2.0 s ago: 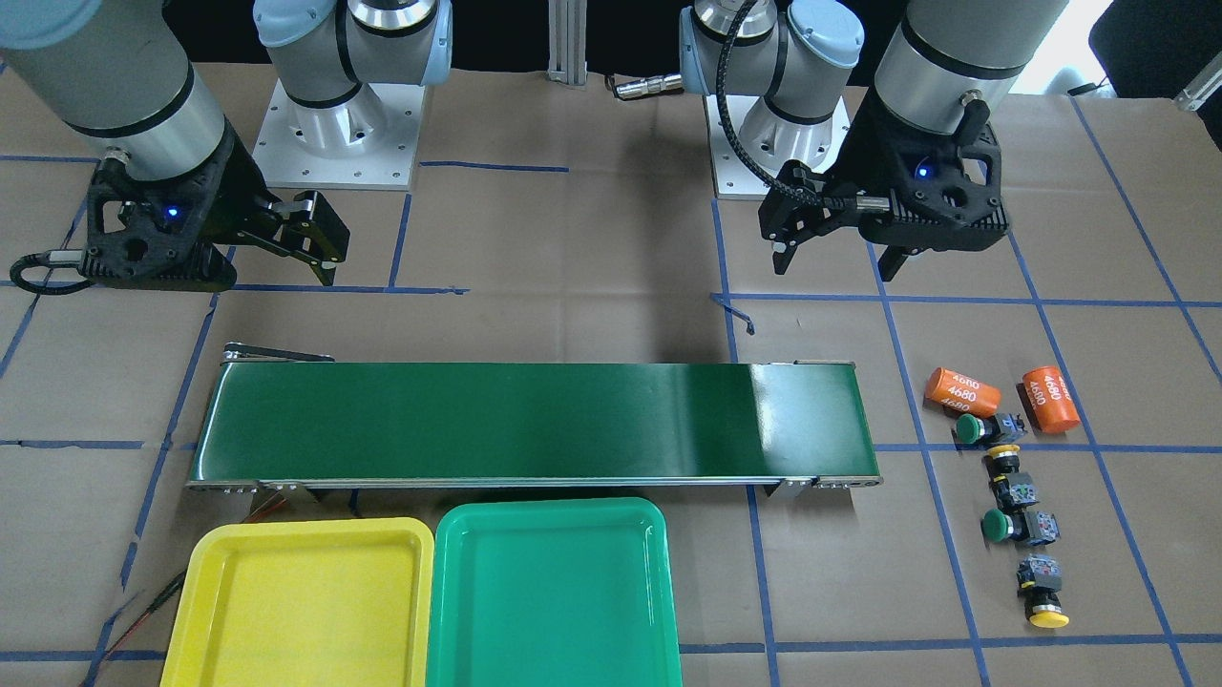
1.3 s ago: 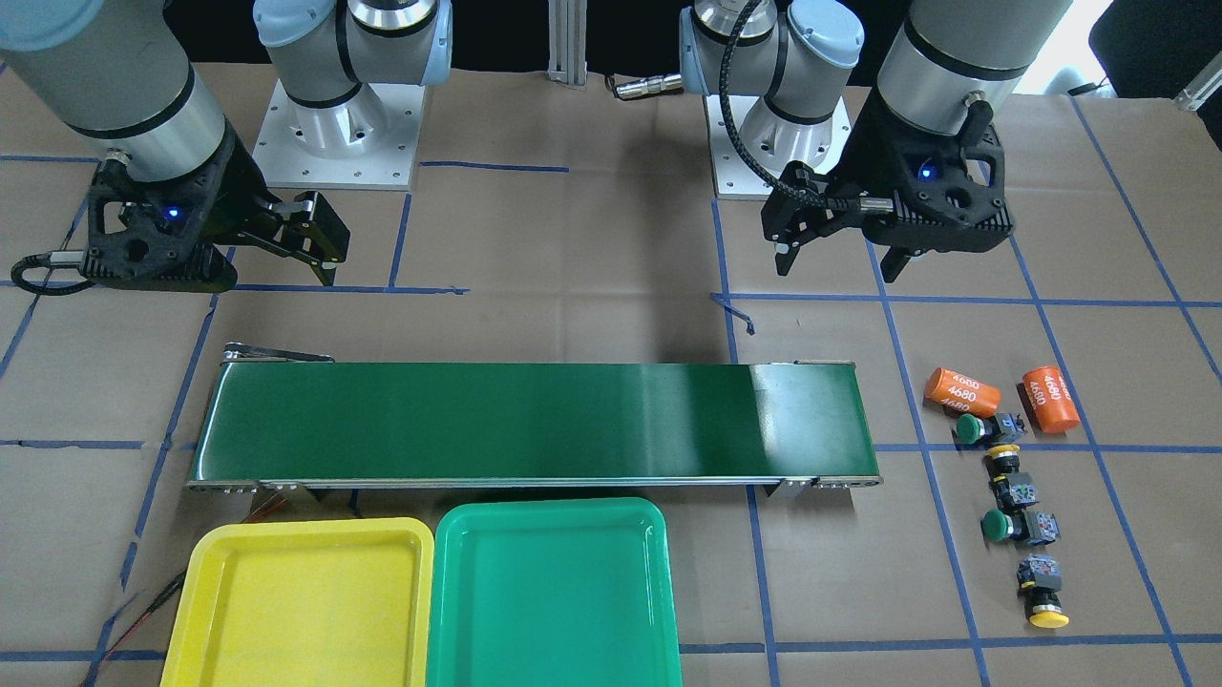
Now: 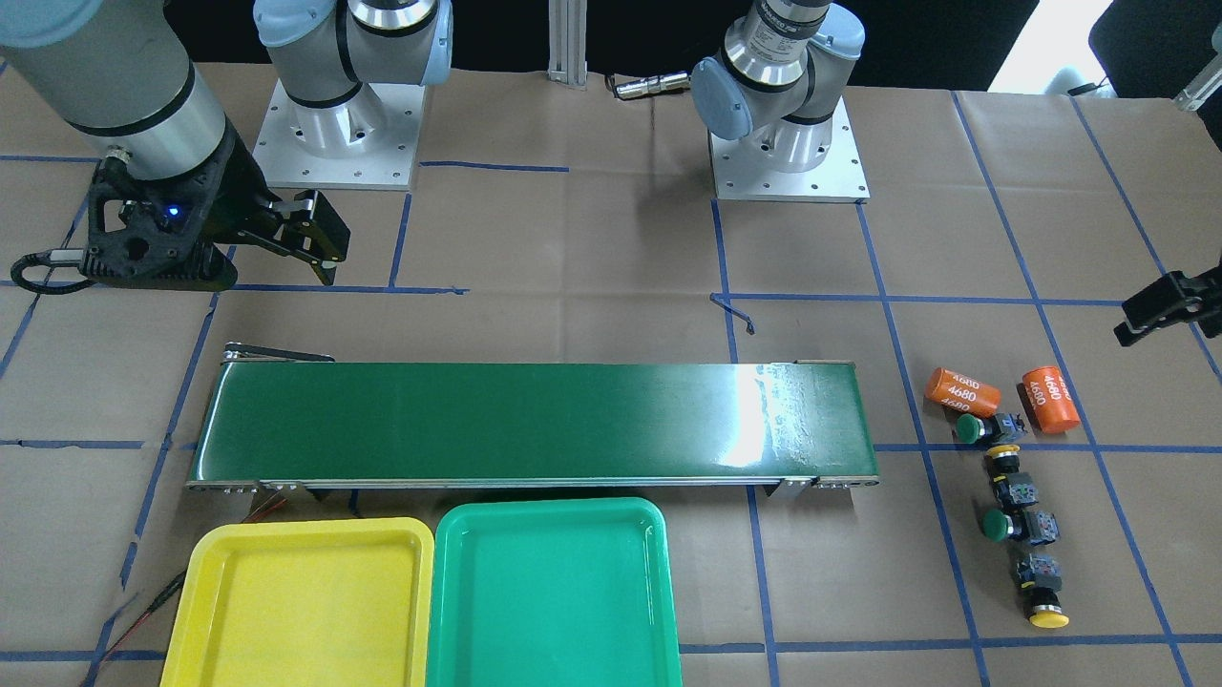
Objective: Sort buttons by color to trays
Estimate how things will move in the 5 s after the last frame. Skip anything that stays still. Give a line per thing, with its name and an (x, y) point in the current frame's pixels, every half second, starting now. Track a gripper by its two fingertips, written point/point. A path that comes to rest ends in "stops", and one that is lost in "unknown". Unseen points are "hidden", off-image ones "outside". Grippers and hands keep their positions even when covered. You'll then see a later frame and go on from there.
orange cylinder: (1050, 399) (1050, 399) (1050, 399) (1053, 400) (1063, 403) (1073, 406) (1003, 404) (930, 402) (876, 406) (835, 415) (795, 419)
robot's left gripper: (1194, 332)/(1117, 339) (1201, 395)/(1128, 389) (1127, 408)/(1064, 401) (1080, 404)/(1022, 397) (1060, 407)/(1024, 402) (1081, 412)/(1047, 407) (1060, 420)/(1022, 404) (957, 416)/(924, 387) (872, 421)/(858, 384) (834, 423)/(828, 387) (819, 443)/(812, 393)
robot's right gripper: (329, 280)/(230, 275) (329, 280)/(230, 275) (329, 281)/(230, 276) (329, 281)/(230, 276) (329, 281)/(231, 277) (330, 279)/(231, 276) (328, 277)/(230, 273) (331, 268)/(231, 280) (335, 250)/(251, 299) (327, 248)/(279, 322) (319, 293)/(286, 369)

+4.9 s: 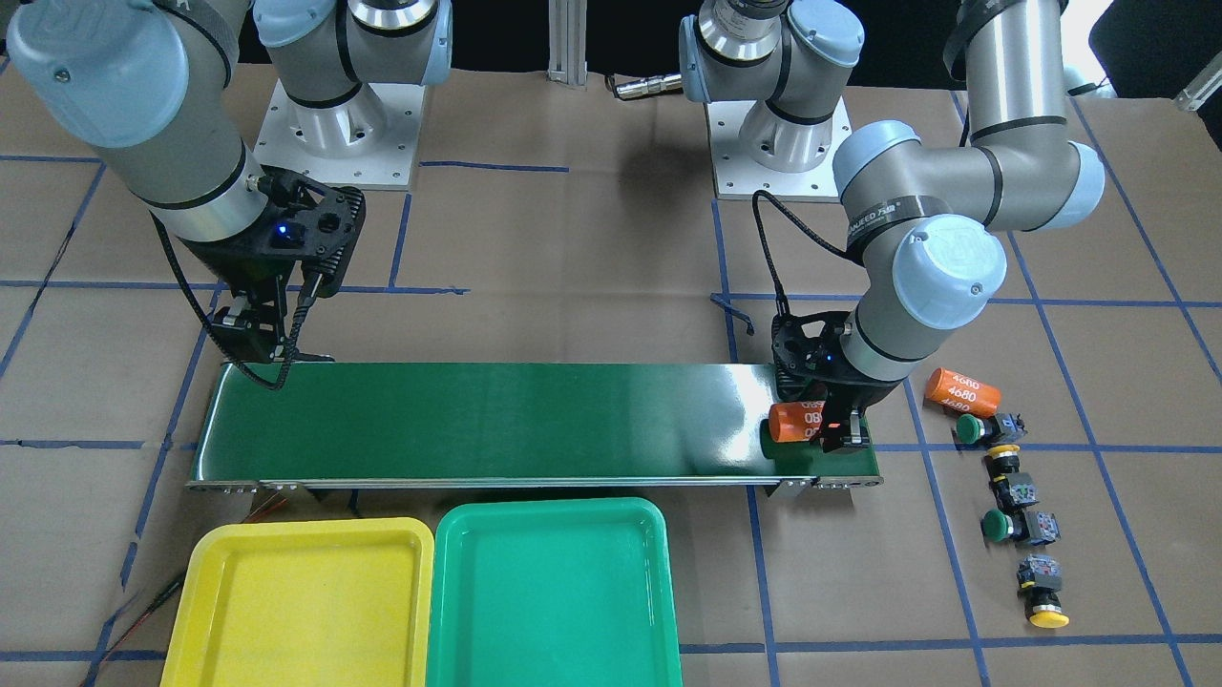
orange cylinder: (804, 422) (767, 413) (731, 406) (696, 405) (652, 406) (608, 406) (566, 406) (522, 406) (478, 406) (436, 406) (397, 405)
orange cylinder: (964, 391) (964, 391) (964, 391) (964, 391) (964, 391) (963, 391) (951, 393) (914, 400) (876, 407) (839, 409) (803, 407)
robot's left gripper: (815, 437)/(810, 396) (876, 451)/(859, 382) (945, 431)/(932, 366) (956, 406)/(949, 346) (953, 405)/(949, 348) (946, 414)/(943, 361) (953, 415)/(950, 384) (936, 424)/(931, 391) (892, 433)/(884, 396) (806, 418)/(799, 382) (793, 418)/(785, 379)
robot's right gripper: (321, 274)/(290, 351) (329, 313)/(292, 386) (364, 295)/(336, 368) (357, 266)/(342, 342) (350, 257)/(337, 333) (342, 257)/(331, 334) (340, 258)/(329, 335) (342, 259)/(331, 335) (347, 259)/(336, 336) (374, 267)/(364, 343) (378, 269)/(369, 345)

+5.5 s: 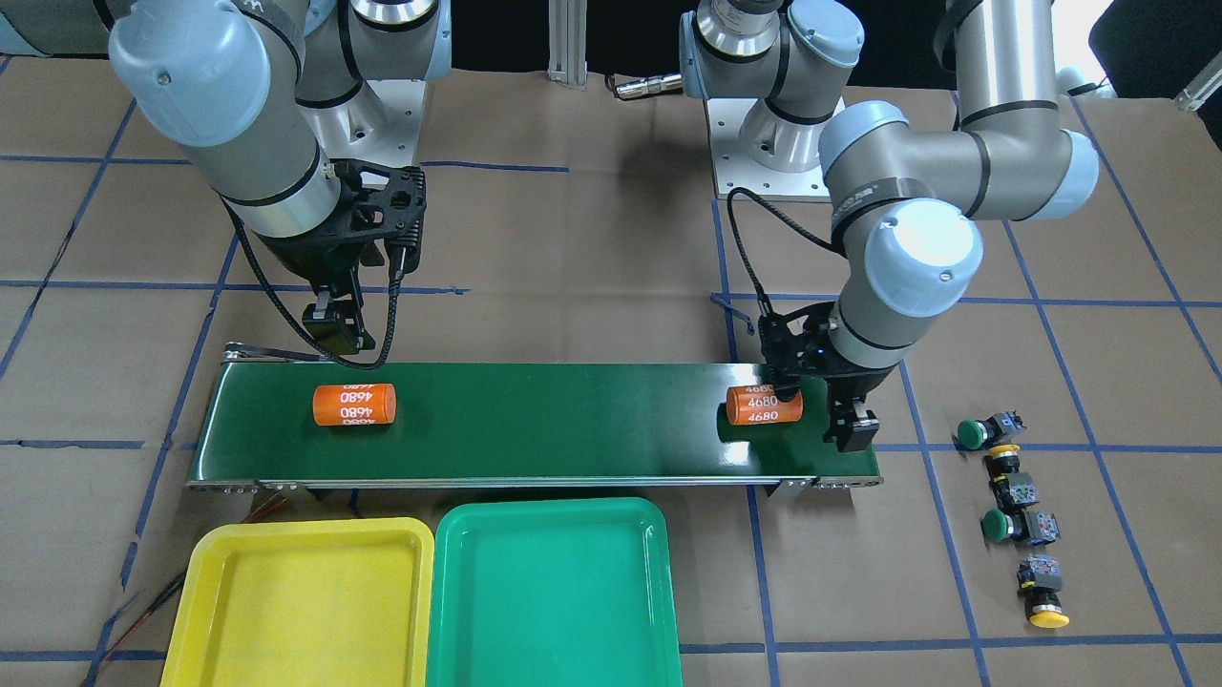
orange cylinder: (353, 405) (302, 403) (256, 401) (207, 410) (156, 423) (120, 433) stops
orange cylinder: (764, 405) (717, 405) (673, 405) (633, 405) (593, 405) (553, 405) (512, 405) (471, 405) (428, 405) (384, 405) (342, 404)
green push button: (991, 429) (991, 429) (991, 429) (991, 429) (991, 429) (975, 426) (923, 413) (870, 400) (818, 397) (766, 401) (722, 403)
robot's left gripper: (857, 436)/(835, 368) (973, 425)/(940, 359) (1028, 424)/(989, 363) (1028, 437)/(992, 379) (1005, 448)/(973, 391) (986, 438)/(966, 401) (987, 419)/(975, 398) (903, 410)/(894, 387) (809, 404)/(803, 382) (828, 419)/(813, 366) (947, 424)/(920, 360)

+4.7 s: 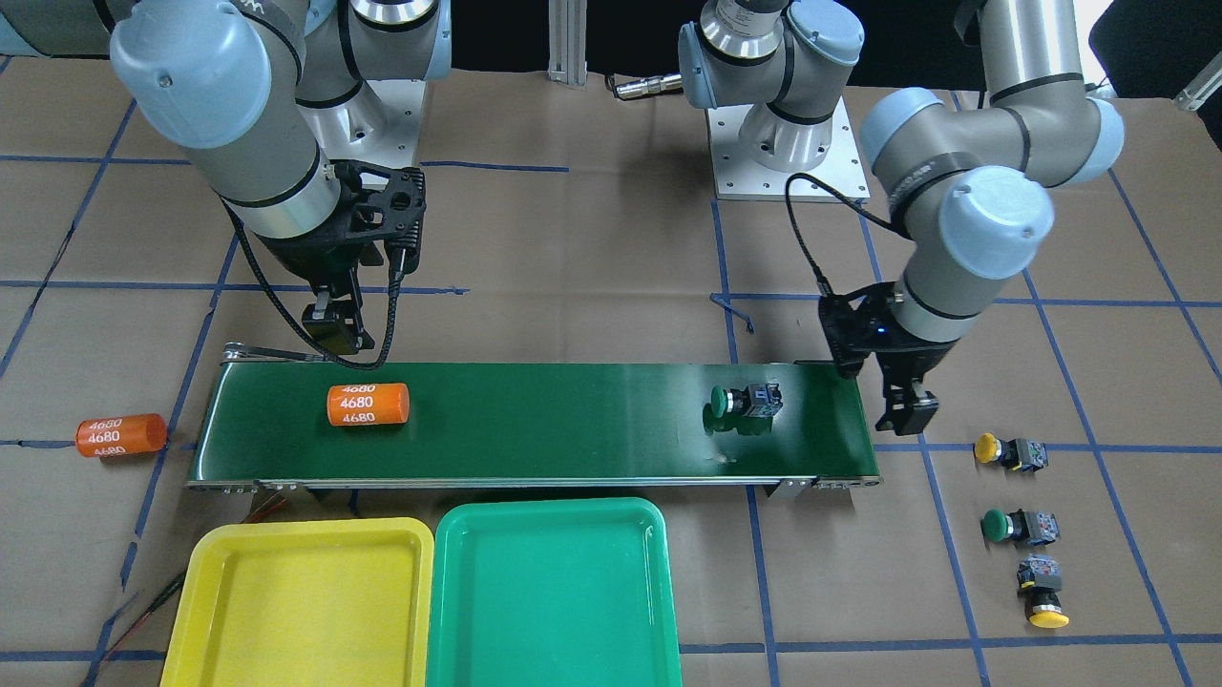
orange cylinder: (367, 405) (325, 403) (282, 403) (237, 403) (186, 412) (170, 419) stops
green push button: (745, 403) (706, 403) (667, 403) (627, 403) (588, 403) (545, 403) (502, 404) (462, 407) (423, 410) (378, 417) (352, 467)
yellow push button: (1010, 452) (1010, 452) (1010, 452) (1010, 452) (1009, 450) (974, 436) (916, 422) (849, 421) (781, 420) (745, 420) (702, 420)
robot's left gripper: (876, 425)/(854, 361) (977, 423)/(952, 360) (1023, 444)/(1005, 382) (1022, 477)/(1011, 418) (1011, 473)/(1005, 438) (1005, 456)/(999, 429) (909, 442)/(900, 413) (826, 438)/(817, 409) (852, 456)/(831, 393) (977, 496)/(942, 428) (1022, 534)/(993, 464)
robot's right gripper: (376, 269)/(366, 345) (376, 269)/(366, 345) (377, 268)/(367, 345) (379, 270)/(369, 346) (388, 293)/(380, 369) (440, 336)/(434, 410) (493, 368)/(489, 438) (467, 375)/(466, 444) (421, 394)/(416, 443) (372, 413)/(368, 439) (331, 440)/(324, 469)

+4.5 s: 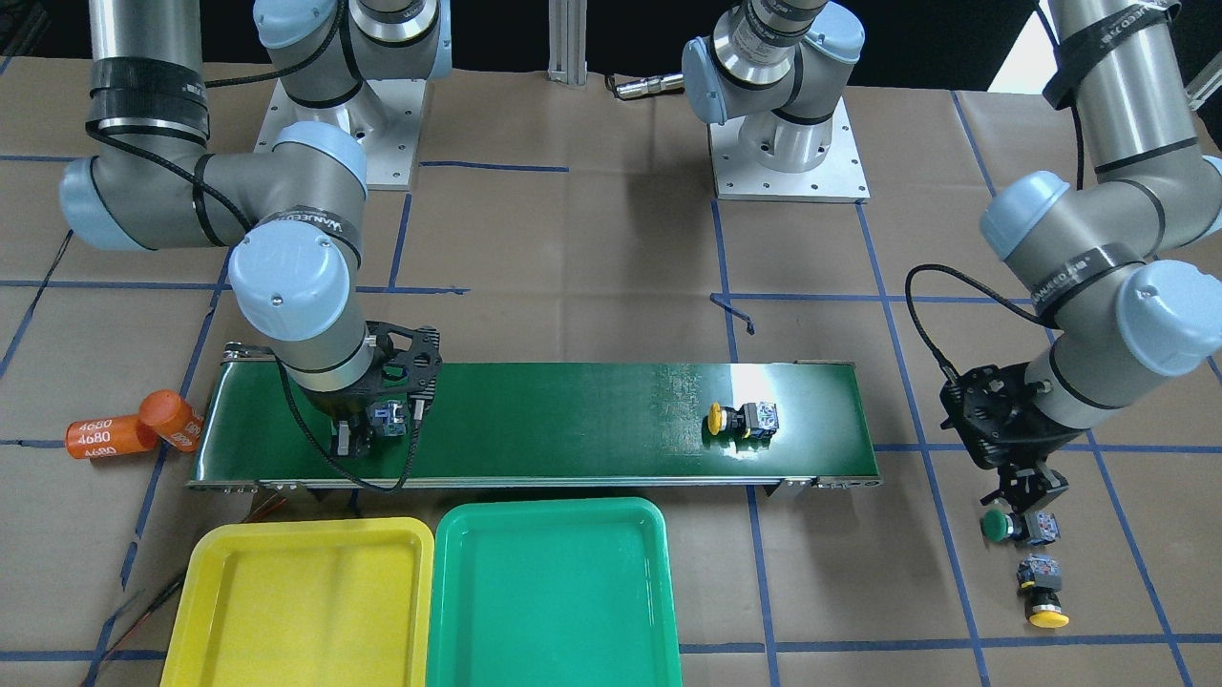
green push button: (374, 418) (350, 470) (385, 523) (451, 577) (517, 630) stops
yellow push button: (743, 420) (699, 420) (657, 420) (618, 420) (578, 420) (535, 420) (492, 420) (449, 420) (412, 421) (375, 422) (345, 487)
green push button: (1020, 527) (1020, 527) (1020, 526) (1021, 524) (1021, 523) (960, 487) (897, 451) (834, 414) (805, 412) (777, 412) (732, 412)
robot's left gripper: (982, 501)/(946, 432) (1024, 534)/(996, 464) (1012, 536)/(995, 469) (1004, 543)/(991, 478) (1004, 538)/(999, 513) (998, 522)/(992, 497) (908, 477)/(901, 452) (825, 429)/(820, 406) (818, 429)/(806, 386) (926, 452)/(883, 392) (1053, 484)/(983, 440)
robot's right gripper: (367, 413)/(364, 440) (332, 446)/(324, 475) (406, 555)/(400, 588) (497, 597)/(495, 640) (481, 536)/(473, 623) (417, 412)/(406, 496) (425, 346)/(411, 422) (447, 375)/(434, 446) (428, 391)/(418, 453) (377, 407)/(369, 446) (333, 420)/(325, 452)

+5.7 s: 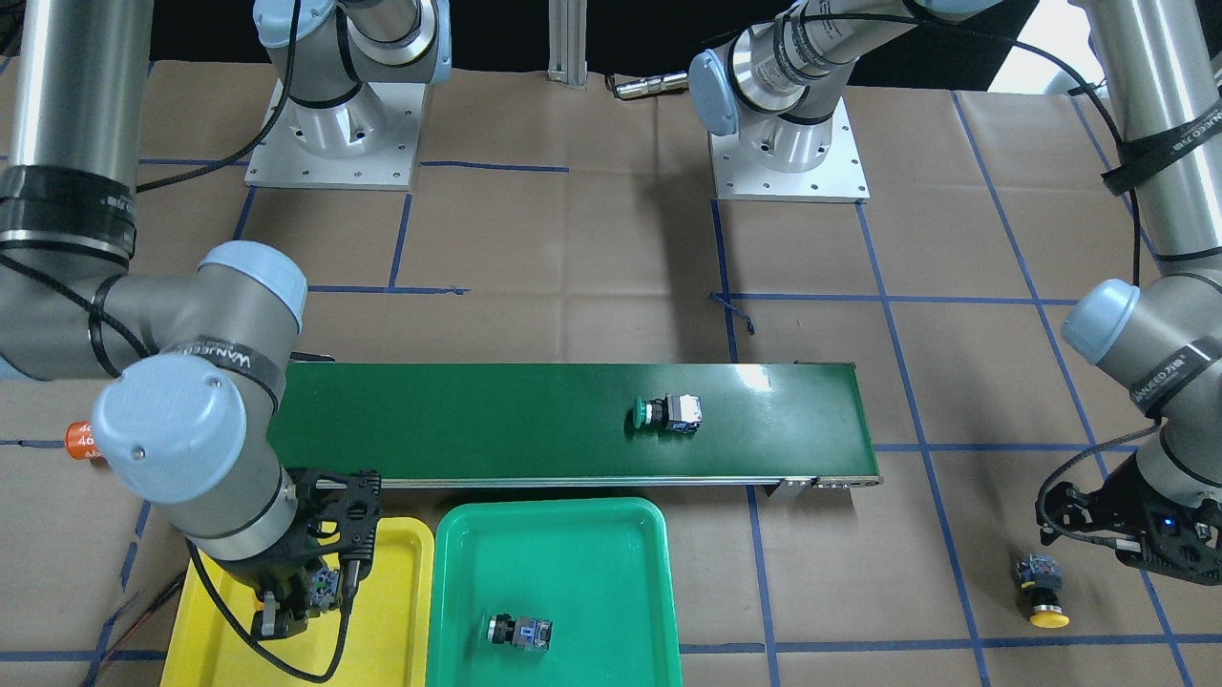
yellow push button: (304, 588) (326, 596) (349, 604) (357, 607) (357, 607) (357, 607) (357, 607) (357, 607) hidden hidden hidden
green push button: (666, 412) (625, 412) (584, 412) (543, 413) (509, 414) (476, 416) (422, 423) (367, 430) (352, 474) (363, 541) (373, 607)
yellow push button: (1041, 590) (1041, 590) (1041, 590) (1041, 579) (1036, 554) (1001, 511) (917, 466) (833, 420) (779, 403) (745, 404) (711, 405)
robot's left gripper: (1119, 557)/(1043, 537) (1109, 589)/(1036, 576) (1088, 603)/(1022, 589) (1057, 594)/(1015, 586) (1039, 550)/(1007, 539) (987, 489)/(955, 469) (888, 447)/(867, 419) (819, 418)/(813, 387) (791, 419)/(786, 384) (799, 430)/(780, 363) (825, 379)/(776, 312)
robot's right gripper: (314, 565)/(307, 603) (350, 585)/(344, 634) (347, 513)/(333, 603) (379, 397)/(363, 482) (460, 376)/(444, 453) (473, 385)/(459, 454) (424, 399)/(410, 456) (380, 417)/(373, 447) (314, 408)/(306, 439) (285, 444)/(274, 480) (366, 583)/(358, 626)

